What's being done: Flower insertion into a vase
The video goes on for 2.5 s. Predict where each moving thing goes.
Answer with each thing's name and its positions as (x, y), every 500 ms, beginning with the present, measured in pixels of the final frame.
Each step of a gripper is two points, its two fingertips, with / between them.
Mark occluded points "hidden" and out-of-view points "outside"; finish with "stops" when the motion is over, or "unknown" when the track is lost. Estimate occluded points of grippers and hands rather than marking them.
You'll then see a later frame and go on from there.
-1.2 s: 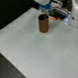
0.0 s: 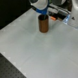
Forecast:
flower with green stems: (47, 11) (46, 13) (46, 14) (46, 14) (47, 14) (48, 14)
gripper: (48, 9)/(48, 9) (46, 12)/(46, 12) (43, 13)/(47, 15) (41, 11)/(50, 15) (42, 12)/(52, 16) (45, 16)/(55, 20)

